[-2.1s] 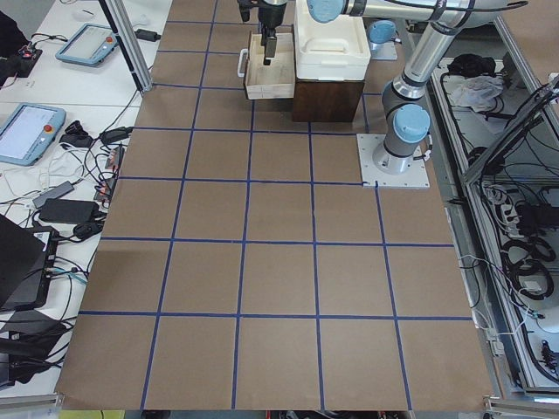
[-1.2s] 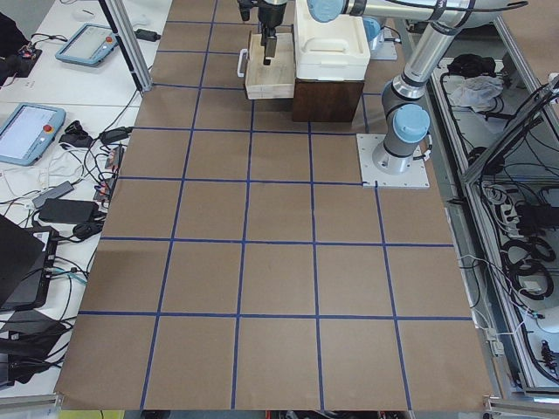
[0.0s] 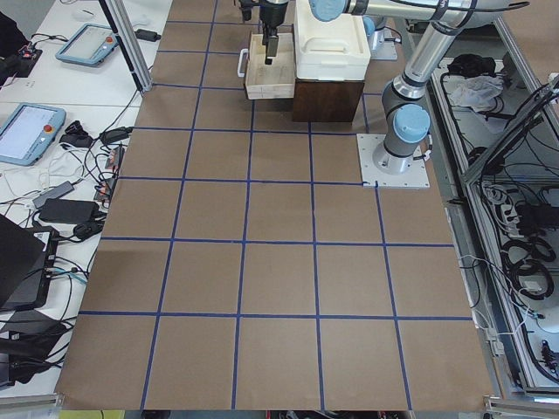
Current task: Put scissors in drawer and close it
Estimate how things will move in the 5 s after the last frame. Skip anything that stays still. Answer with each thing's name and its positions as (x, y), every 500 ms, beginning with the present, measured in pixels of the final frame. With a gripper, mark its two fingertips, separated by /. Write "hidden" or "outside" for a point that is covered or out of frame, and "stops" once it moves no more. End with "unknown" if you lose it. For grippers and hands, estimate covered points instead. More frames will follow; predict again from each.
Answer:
right gripper: outside outside outside outside outside outside (260, 31)/(264, 31) (265, 42)/(269, 42) (273, 56)/(276, 56) (273, 61)/(277, 61) (272, 63)/(276, 63)

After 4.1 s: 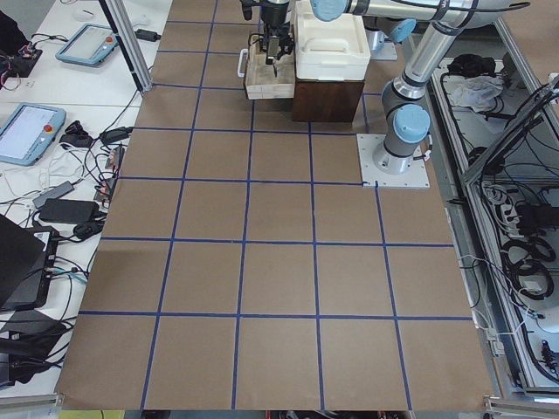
left gripper: (269, 64)/(270, 58) (269, 64)/(270, 59) (268, 64)/(269, 59) (268, 65)/(269, 59) (264, 66)/(265, 61) (254, 70)/(255, 65) (245, 74)/(246, 69) (237, 78)/(238, 73) (233, 81)/(234, 76) (229, 84)/(230, 79) (228, 86)/(229, 81)

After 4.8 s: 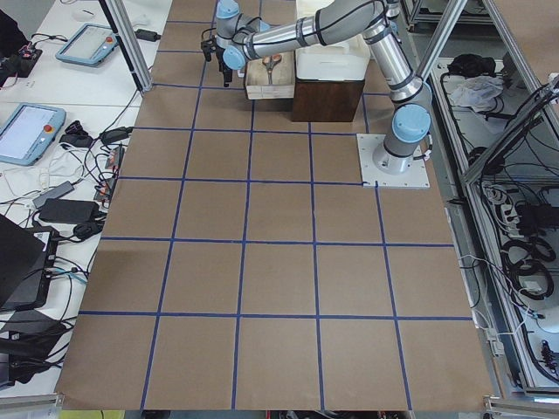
orange-handled scissors: (272, 67) (272, 67) (272, 67) (276, 67) (285, 67) (293, 67) hidden hidden hidden hidden hidden
wooden drawer with white handle: (269, 66) (269, 66) (269, 66) (274, 66) (284, 66) (293, 65) (302, 65) (312, 65) stops
left gripper: (226, 86)/(227, 81) (231, 86)/(232, 81) (236, 85)/(237, 80) (243, 81)/(244, 77) (251, 75)/(252, 72) (259, 70)/(260, 66) (268, 69)/(269, 66) (278, 68)/(278, 65) (269, 61)/(270, 58) (249, 50)/(250, 46) (246, 50)/(247, 46)

